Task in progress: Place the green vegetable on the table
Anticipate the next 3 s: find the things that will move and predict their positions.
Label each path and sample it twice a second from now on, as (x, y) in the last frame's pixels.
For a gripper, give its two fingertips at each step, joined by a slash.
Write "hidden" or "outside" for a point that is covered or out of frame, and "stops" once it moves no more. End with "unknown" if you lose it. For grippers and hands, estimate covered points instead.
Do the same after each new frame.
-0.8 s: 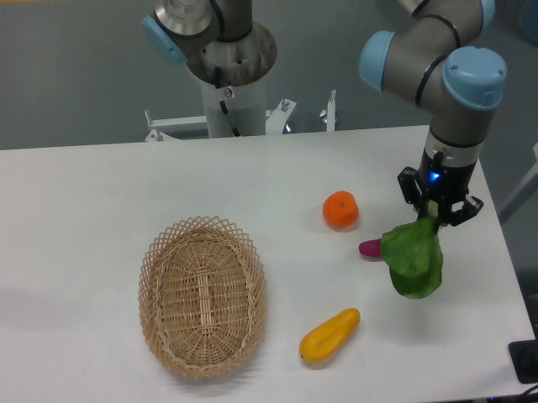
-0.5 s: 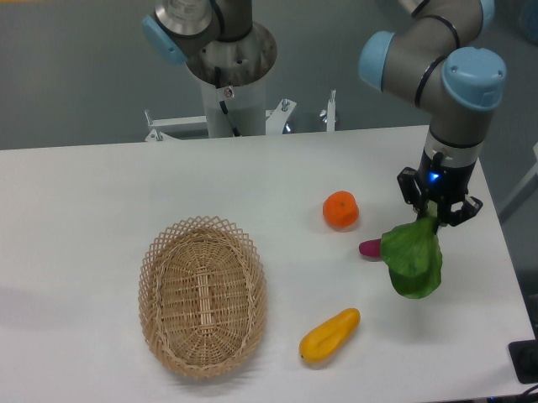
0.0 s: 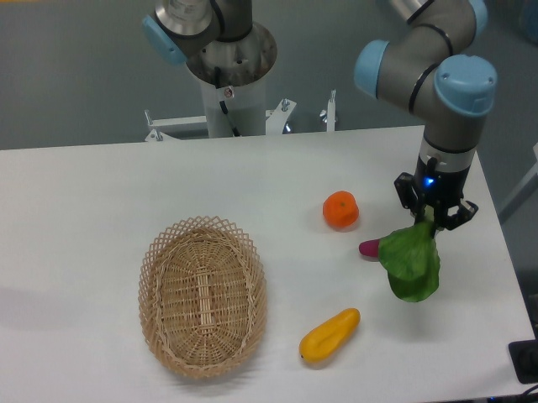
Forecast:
green bok choy: (412, 259) (419, 285) (417, 320) (415, 323) stops
gripper: (434, 233)/(417, 224) (440, 256)/(423, 248) (439, 297)/(423, 288) (453, 300)/(411, 276) (474, 283)/(427, 260) (522, 216)/(472, 192) outside/(492, 166)

